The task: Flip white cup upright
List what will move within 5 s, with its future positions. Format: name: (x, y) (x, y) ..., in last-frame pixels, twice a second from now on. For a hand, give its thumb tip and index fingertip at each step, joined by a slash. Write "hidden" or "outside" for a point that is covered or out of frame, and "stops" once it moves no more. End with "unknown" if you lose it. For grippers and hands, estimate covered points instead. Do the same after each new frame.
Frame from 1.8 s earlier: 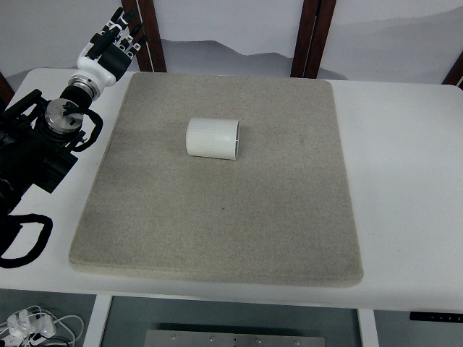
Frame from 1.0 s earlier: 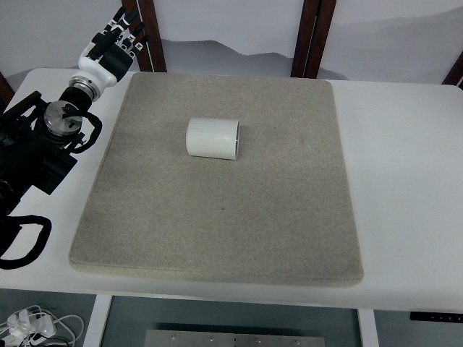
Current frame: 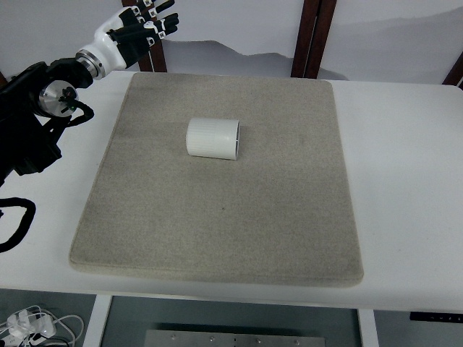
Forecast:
white ribbed cup: (213, 139) (213, 139) (213, 139) (213, 139) (213, 139) (212, 140) (212, 141) (213, 138) (218, 127) (215, 89) (198, 67)
black and white robot hand: (165, 34)/(156, 0) (195, 77)/(206, 31) (210, 117)/(238, 67) (209, 143)/(242, 100) (211, 152)/(244, 114) (214, 155)/(245, 121) (217, 157)/(245, 128) (218, 155)/(246, 126) (224, 144)/(251, 114) (219, 99)/(238, 64) (198, 71)/(208, 30)

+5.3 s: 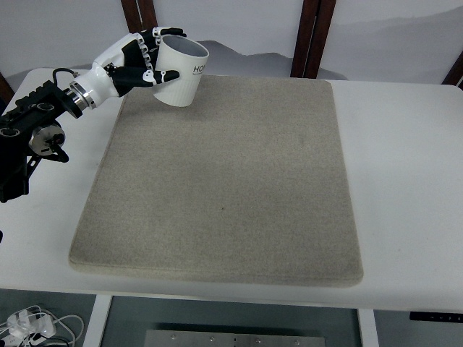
white ribbed cup: (180, 70) (165, 87) (176, 92) (177, 109) (179, 114) (181, 116) (179, 121) (178, 126) stops
black and white robot hand: (178, 74)/(182, 31) (164, 89)/(164, 50) (178, 94)/(175, 56) (181, 112)/(178, 75) (183, 116)/(180, 80) (186, 118)/(182, 83) (184, 118)/(176, 74) (161, 94)/(151, 47) (128, 46)/(110, 0) (113, 17)/(81, 0) (99, 17)/(72, 0)

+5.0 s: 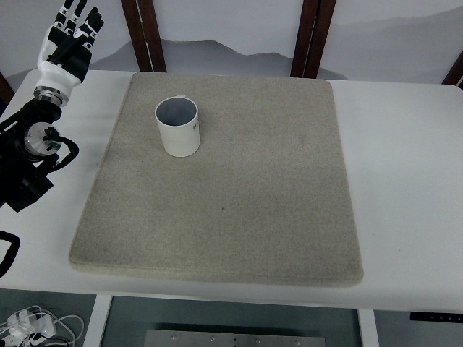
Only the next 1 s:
black and white robot hand: (99, 17)/(72, 0) (98, 27)/(87, 9) (97, 37)/(103, 18)

